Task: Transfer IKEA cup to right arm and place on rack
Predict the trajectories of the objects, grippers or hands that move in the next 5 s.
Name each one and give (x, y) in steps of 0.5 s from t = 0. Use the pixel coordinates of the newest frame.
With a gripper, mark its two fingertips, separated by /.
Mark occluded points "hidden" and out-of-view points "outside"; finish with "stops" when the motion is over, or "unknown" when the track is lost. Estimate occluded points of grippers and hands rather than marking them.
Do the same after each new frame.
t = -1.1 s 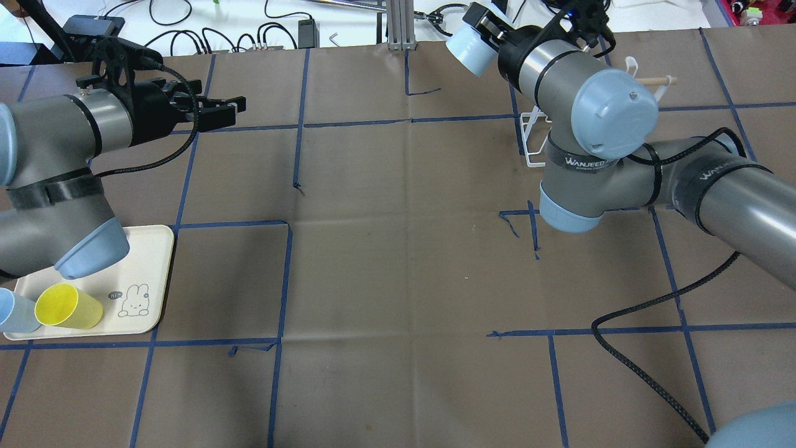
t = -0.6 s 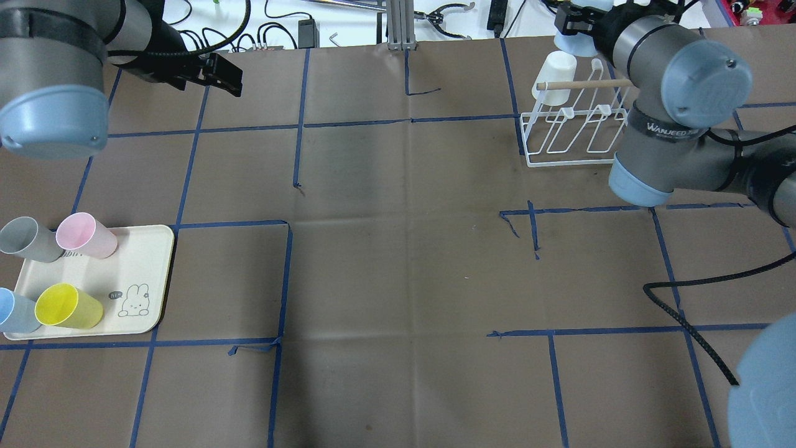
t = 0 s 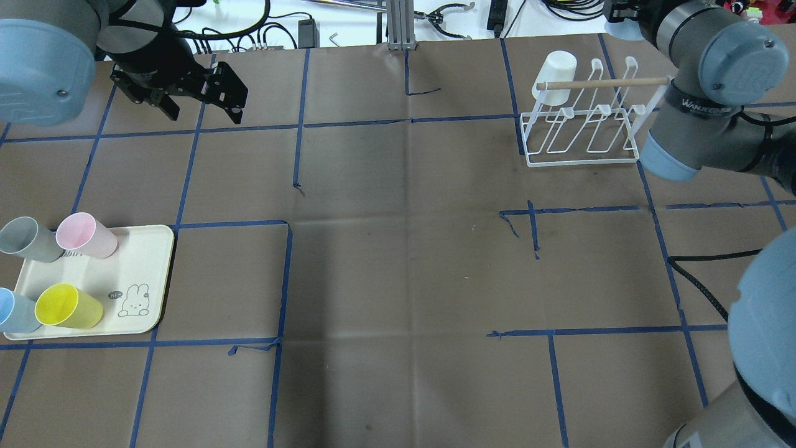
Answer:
light blue cup: (623, 21) (639, 18) (637, 31) (634, 47) (626, 78) (626, 78) (626, 78) (626, 78) (626, 78) (626, 78) hidden
robot's left gripper: (181, 131)/(240, 135) (183, 151)/(243, 155) (178, 143)/(239, 146) (184, 144)/(245, 145) (184, 149)/(244, 149) (166, 153)/(227, 150) (166, 154)/(227, 147) (175, 155)/(236, 147) stops
robot's right gripper: outside outside (623, 23)/(658, 20) (619, 36)/(654, 34) (614, 37)/(662, 35) (622, 17)/(673, 14) (616, 17)/(669, 16) (591, 58)/(643, 58) (582, 119)/(636, 120) (575, 140)/(634, 139) (542, 131)/(605, 128)

